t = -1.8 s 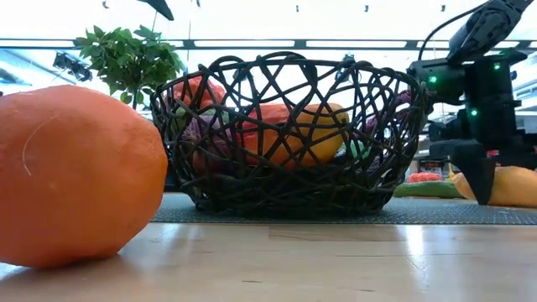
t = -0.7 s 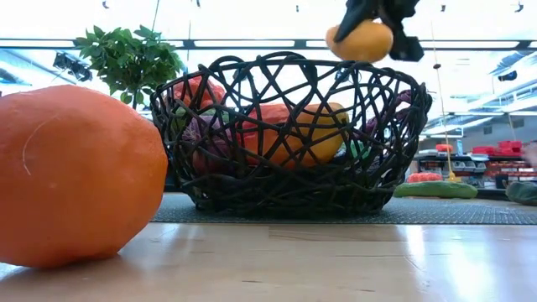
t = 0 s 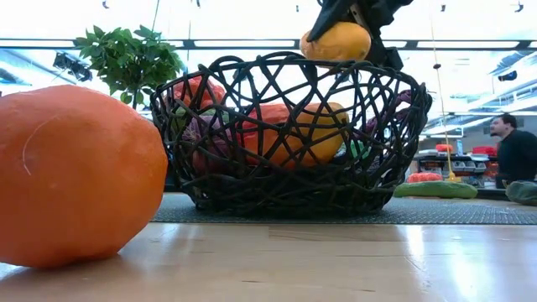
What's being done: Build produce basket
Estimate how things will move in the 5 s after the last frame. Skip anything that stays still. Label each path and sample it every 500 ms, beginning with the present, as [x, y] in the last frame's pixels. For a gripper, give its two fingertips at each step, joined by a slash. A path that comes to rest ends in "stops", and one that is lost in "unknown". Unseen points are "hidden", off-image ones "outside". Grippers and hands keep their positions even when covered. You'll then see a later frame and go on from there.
yellow-orange squash: [336, 44] [338, 38] [337, 33] [331, 84] [337, 117] stops
robot's right gripper: [311, 43]/[330, 74] [314, 45]/[333, 76] [315, 27]/[330, 58] [310, 24]/[335, 71] [330, 54]/[358, 87] [370, 117]/[397, 126] [407, 161]/[417, 160] [428, 185]/[430, 181] [427, 187]/[430, 181] [428, 186]/[431, 184] [435, 188]/[436, 188]

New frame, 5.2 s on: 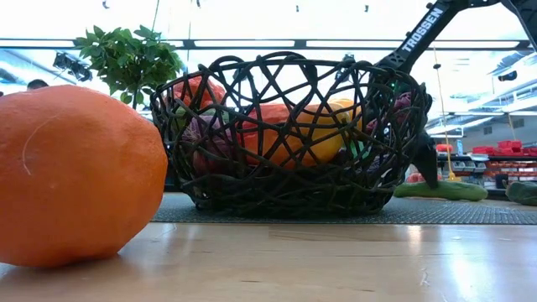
light green cucumber: [441, 190] [410, 143] [349, 52] [299, 51] [261, 95] [249, 91] stops
robot's left gripper: outside outside [209, 13]/outside [210, 13]/outside [209, 5]/outside [206, 5]/outside [205, 8]/outside [204, 8]/outside stops
robot's right gripper: [436, 188]/[437, 187] [404, 136]/[407, 139] [343, 31]/[347, 44] [316, 3]/[329, 34] [399, 64]/[423, 79] [448, 129]/[470, 123] [489, 172]/[517, 157] [512, 190]/outside [497, 190]/[533, 174] [493, 190]/[529, 177] [505, 186]/[525, 175]

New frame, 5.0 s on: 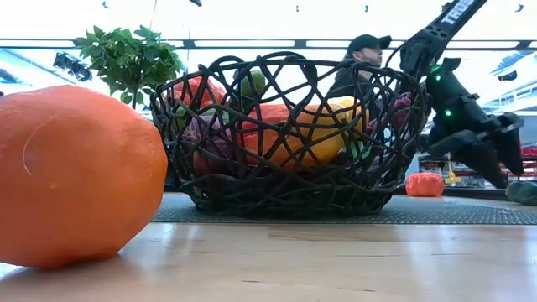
dark green vegetable: [525, 193] [524, 193] [524, 193] [471, 146] [405, 88] [339, 30] hidden hidden hidden hidden hidden
robot's left gripper: [201, 6]/outside [191, 1]/outside [192, 4]/outside [192, 4]/outside [193, 7]/outside [187, 18]/outside [188, 19]/outside [144, 30]/[173, 7] [114, 42]/[134, 16] [37, 52]/[49, 27] outside
robot's right gripper: [505, 186]/[525, 175] outside outside/[535, 188] [525, 188]/[524, 187] [437, 127]/[440, 128] [341, 41]/[345, 48] [310, 33]/[314, 42] [305, 23]/[319, 52] [338, 15]/[353, 49] [367, 18]/[381, 44] [365, 24]/[379, 48]

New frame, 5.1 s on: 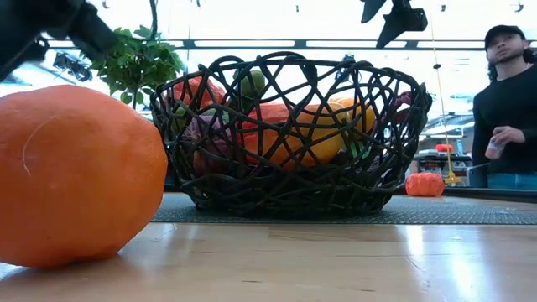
yellow-orange squash: [347, 116] [347, 116] [347, 116] [347, 116] [347, 116] [347, 116] [347, 116] [347, 116] [368, 116] [365, 118] [361, 119]
round yellow fruit: hidden hidden hidden hidden hidden hidden [215, 6] [247, 34] hidden hidden hidden
robot's left gripper: outside [12, 131]/outside [6, 145]/outside outside outside [32, 115]/[36, 95] [207, 26]/outside [234, 58]/[258, 24] [254, 63]/[274, 22] [245, 65]/[265, 20] outside
robot's right gripper: [365, 24]/[379, 48] [365, 24]/[379, 49] [366, 22]/[381, 47] [371, 24]/[385, 49] [374, 19]/[387, 46] [383, 5]/[397, 35] [391, 6]/[405, 35] [395, 2]/[412, 33] outside/[432, 27] outside outside

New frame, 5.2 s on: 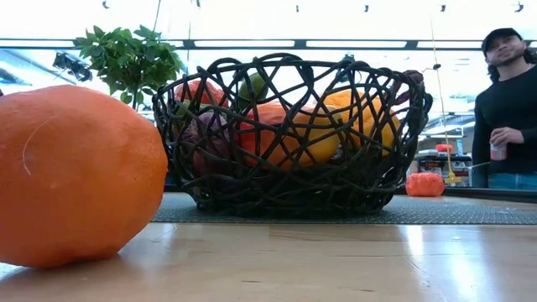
robot's right gripper: outside outside outside outside outside outside outside outside outside outside [345, 16]/[366, 44]

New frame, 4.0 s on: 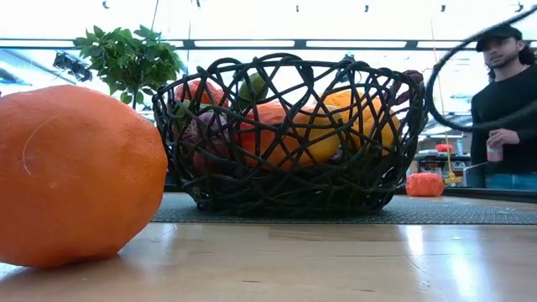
robot's left gripper: outside outside outside outside outside outside outside outside outside [51, 50]/outside [66, 110]/[150, 72]
robot's right gripper: outside outside [345, 16]/[366, 44] [310, 22]/[343, 65] outside/[387, 38] outside outside outside outside outside outside

